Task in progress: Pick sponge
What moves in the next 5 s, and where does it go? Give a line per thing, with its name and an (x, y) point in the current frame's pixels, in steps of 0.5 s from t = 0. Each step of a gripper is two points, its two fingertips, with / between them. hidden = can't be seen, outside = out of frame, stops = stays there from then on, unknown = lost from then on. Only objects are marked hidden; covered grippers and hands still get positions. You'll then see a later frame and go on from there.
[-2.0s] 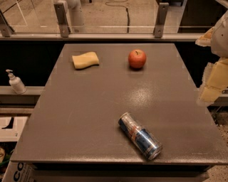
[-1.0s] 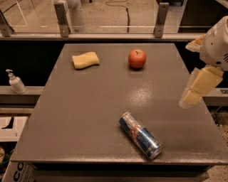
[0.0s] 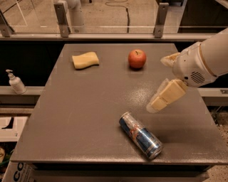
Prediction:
robot gripper: (150, 110)/(161, 60) (143, 109)/(156, 63) (136, 108)/(151, 64) (127, 107)/(146, 66) (117, 102)/(138, 64) (106, 94)/(129, 61) (95, 87)/(120, 58) (89, 86)/(114, 57) (82, 85)/(108, 57) (77, 84)/(103, 56) (71, 81)/(98, 54)

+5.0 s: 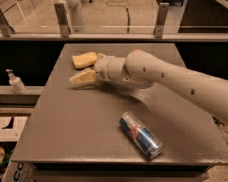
yellow sponge: (85, 60) (84, 60) (83, 60) (82, 60) (81, 59) (80, 58) (80, 57) (81, 57) (82, 59) (83, 62) (83, 64)
robot gripper: (71, 81)/(98, 54) (69, 78)/(96, 53) (70, 76)/(97, 52) (73, 69)/(92, 54) (75, 66)/(89, 53) (74, 64)/(89, 52) (74, 63)/(89, 51) (75, 64)/(90, 52) (77, 66)/(93, 54) (79, 71)/(94, 56) (79, 73)/(94, 58)

